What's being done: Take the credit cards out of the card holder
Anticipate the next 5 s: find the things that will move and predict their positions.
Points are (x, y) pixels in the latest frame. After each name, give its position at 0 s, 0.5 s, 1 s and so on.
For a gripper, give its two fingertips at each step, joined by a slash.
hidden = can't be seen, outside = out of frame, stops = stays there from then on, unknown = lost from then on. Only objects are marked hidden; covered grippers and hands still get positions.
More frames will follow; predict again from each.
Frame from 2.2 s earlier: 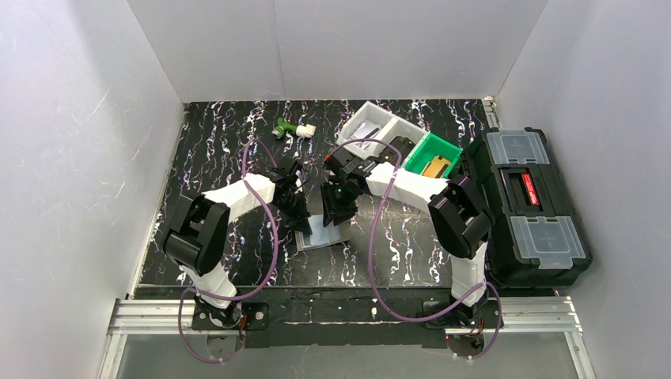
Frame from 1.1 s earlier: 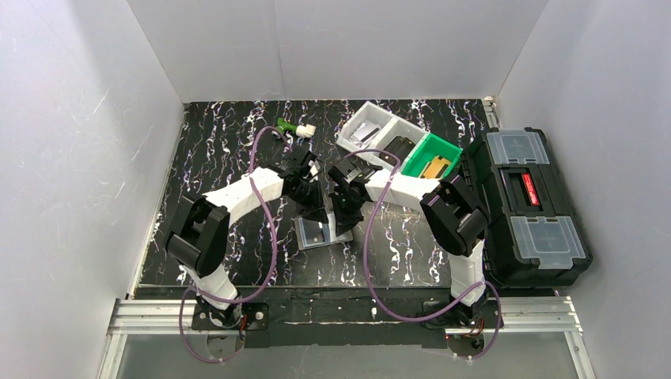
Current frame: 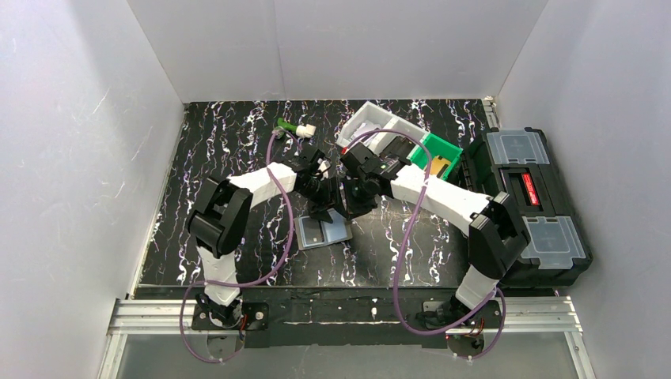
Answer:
left gripper: (330, 222)/(345, 216) (323, 213)/(341, 211) (313, 206)/(333, 207) (299, 205)/(318, 206) (295, 215)/(309, 216) (300, 224)/(306, 225) (303, 232)/(308, 232) (305, 233)/(309, 232) stops
right gripper: (347, 219)/(352, 217) (345, 220)/(350, 218) (341, 221)/(347, 219) (333, 222)/(338, 220) (325, 224)/(333, 223) (323, 227)/(331, 227) (322, 229)/(329, 229) (322, 230)/(328, 230) (324, 230)/(329, 230) (329, 229)/(333, 231) (330, 228)/(333, 230)

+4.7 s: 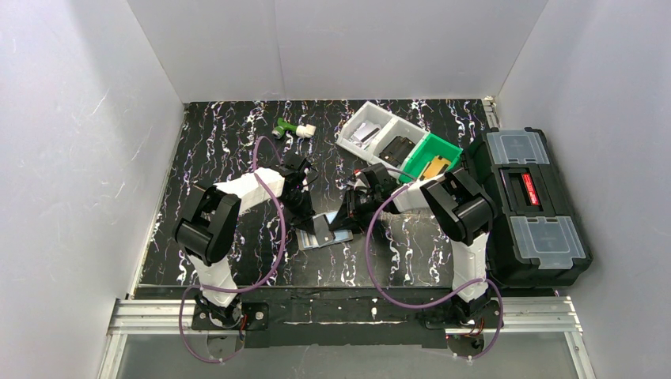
black credit card: (323, 228) (323, 228) (324, 228) (331, 225) (331, 225) (334, 224) (341, 221) (354, 201) (370, 173) (383, 153) (392, 152)
left gripper: (310, 233)/(315, 232) (310, 233)/(315, 232) (310, 234)/(315, 232) (311, 235)/(316, 232) (311, 235)/(316, 232) (311, 235)/(316, 232) (311, 235)/(316, 232) (306, 228)/(316, 225) (298, 218)/(318, 213) (292, 212)/(318, 206) (291, 213)/(317, 207)
right gripper: (329, 228)/(333, 230) (330, 228)/(333, 230) (332, 229)/(335, 231) (334, 225)/(339, 228) (334, 224)/(339, 227) (338, 223)/(342, 226) (344, 219)/(348, 222) (357, 201)/(361, 204) (374, 173)/(378, 177) (387, 151)/(392, 156) (395, 140)/(402, 147)

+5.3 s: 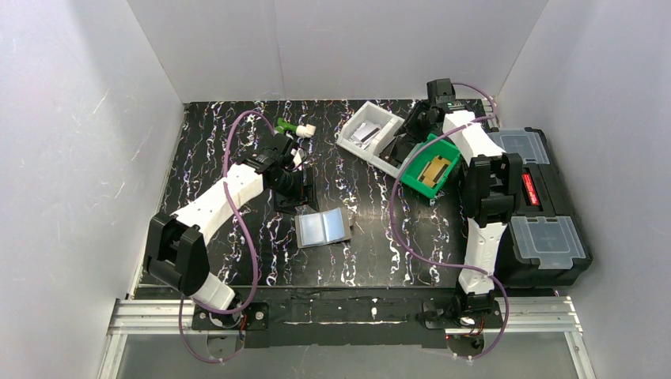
left gripper: (290, 214)/(317, 208) (284, 216)/(311, 209) (271, 220)/(299, 212) (265, 222)/(293, 212) (263, 221)/(292, 212) (267, 221)/(293, 213) (279, 223)/(299, 218) (292, 224)/(305, 223) (303, 225)/(310, 226) (306, 227)/(312, 227) (309, 229)/(315, 228)
right gripper: (401, 133)/(409, 141) (377, 144)/(397, 155) (349, 179)/(371, 186) (330, 202)/(352, 205) (315, 218)/(337, 217) (307, 228)/(327, 225) (313, 229)/(328, 226) (319, 229)/(328, 226) (323, 229)/(329, 226) (323, 226)/(330, 223) (323, 223)/(332, 221)

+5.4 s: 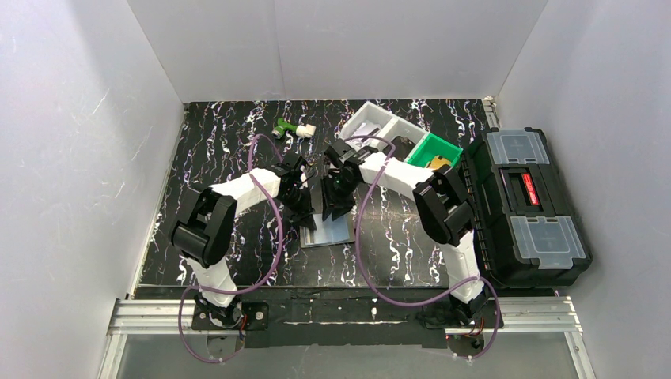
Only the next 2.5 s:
left gripper: (311, 230)/(317, 228) (318, 225)/(325, 222) (328, 221)/(341, 217) (334, 223)/(352, 217) (329, 220)/(348, 215) (321, 216)/(340, 211)
right gripper: (323, 220)/(333, 219) (331, 207)/(344, 206) (347, 205)/(361, 205) (360, 207)/(375, 209) (358, 210)/(372, 211) (351, 211)/(365, 213)

